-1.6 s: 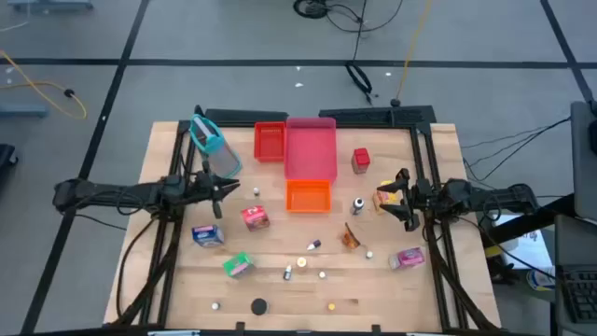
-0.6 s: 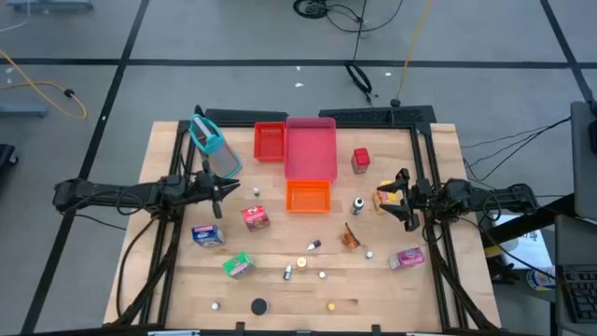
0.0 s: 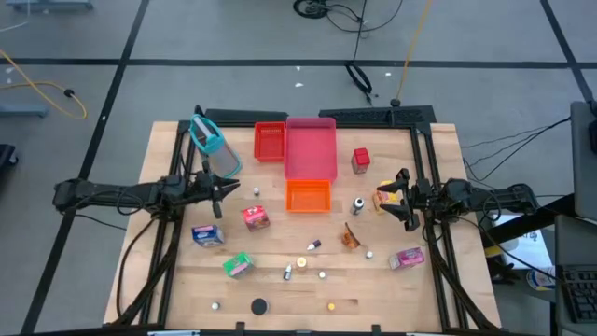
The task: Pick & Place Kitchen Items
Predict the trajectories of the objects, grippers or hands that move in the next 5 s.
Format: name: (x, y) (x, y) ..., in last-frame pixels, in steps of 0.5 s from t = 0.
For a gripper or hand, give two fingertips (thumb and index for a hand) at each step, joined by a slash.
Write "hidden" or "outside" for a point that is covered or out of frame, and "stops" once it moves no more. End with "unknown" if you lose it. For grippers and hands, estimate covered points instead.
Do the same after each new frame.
robot's right gripper: (378, 207)/(376, 191) (378, 207)/(376, 191) (381, 205)/(378, 189) (376, 199)/(375, 184) (367, 195)/(372, 181) (375, 199)/(383, 187) (389, 200)/(399, 191) (388, 199)/(401, 189) (382, 199)/(396, 189) (385, 197)/(393, 192) (383, 190)/(388, 186)

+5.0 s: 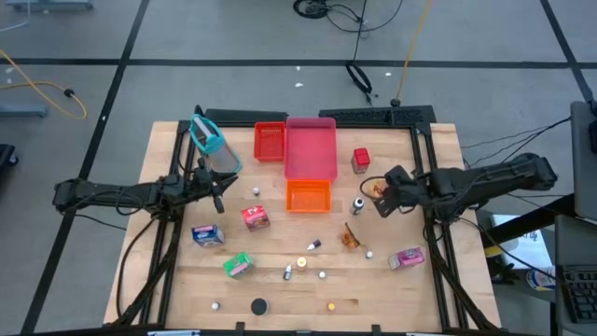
yellow carton: (382, 192) (363, 170) (344, 148) (332, 133) (328, 129) (324, 125) (318, 123) (312, 128) stops
human hand: outside outside outside outside outside outside (346, 318)/(360, 300) (352, 322)/(366, 306) (369, 334)/(383, 329) outside outside
robot's right gripper: (383, 190)/(388, 186) (363, 161)/(367, 156) (341, 143)/(344, 138) (334, 127)/(337, 122) (326, 122)/(327, 117) (326, 125)/(327, 120) (323, 123)/(326, 114) (322, 122)/(327, 110) (333, 131)/(340, 120) (346, 154)/(354, 145) (355, 161)/(366, 153)

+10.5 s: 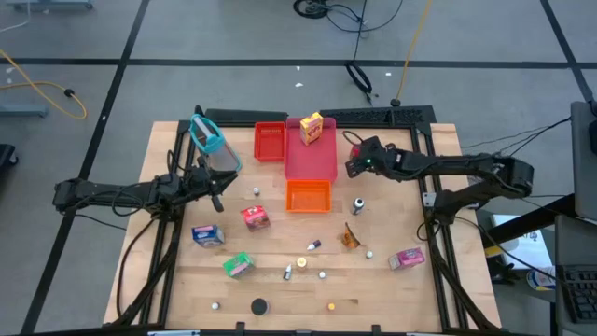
red carton: (358, 157) (342, 165) (326, 181) (319, 189) (320, 189) (316, 189) (316, 189) (317, 191) (319, 197) stops
robot's right gripper: (353, 156)/(363, 152) (337, 168)/(344, 161) (324, 184)/(329, 175) (318, 193)/(322, 183) (318, 193)/(322, 183) (313, 193)/(317, 182) (315, 193)/(318, 182) (315, 194)/(318, 181) (311, 192)/(315, 178) (311, 198)/(313, 184) (336, 198)/(340, 183)

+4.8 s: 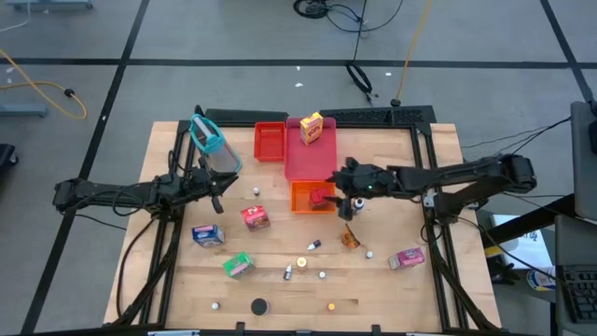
dark bottle with white cap: (357, 206) (357, 206) (357, 206) (357, 206) (355, 196) (352, 184) (341, 168) (320, 154) (299, 143) (287, 137) (289, 131)
robot's right gripper: (324, 197)/(326, 182) (348, 201)/(352, 187) (354, 205)/(360, 192) (353, 207)/(357, 197) (351, 204)/(354, 197) (349, 186)/(352, 179) (339, 169)/(342, 161) (315, 153)/(319, 146) (295, 142)/(298, 134) (285, 137)/(288, 130) (286, 132)/(289, 125)

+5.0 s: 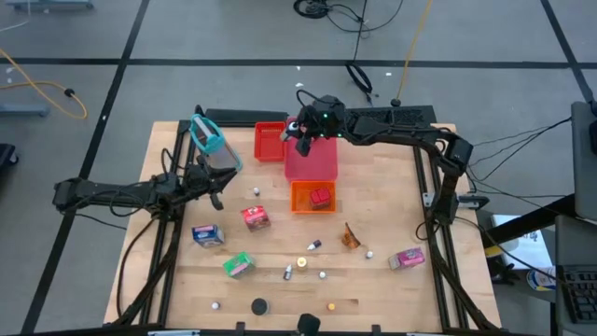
dark bottle with white cap: (289, 131) (284, 143) (283, 144) (283, 144) (281, 142) (276, 136) (273, 132) (275, 130) (276, 130) (279, 135) (278, 139)
robot's left gripper: (236, 170)/(238, 172) (253, 160)/(255, 165) (271, 146)/(280, 158) (280, 140)/(289, 151) (283, 142)/(286, 146) (280, 139)/(284, 143) (270, 130)/(274, 133) (272, 131)/(276, 134) (276, 133)/(281, 137) (279, 139)/(284, 142) (279, 139)/(288, 145)
robot's right gripper: (286, 132)/(289, 125) (282, 143)/(284, 136) (281, 144)/(283, 137) (281, 146)/(282, 139) (281, 146)/(283, 138) (284, 146)/(286, 137) (289, 144)/(292, 136) (287, 162)/(289, 153) (296, 169)/(297, 159) (307, 165)/(308, 155) (308, 166)/(310, 156)

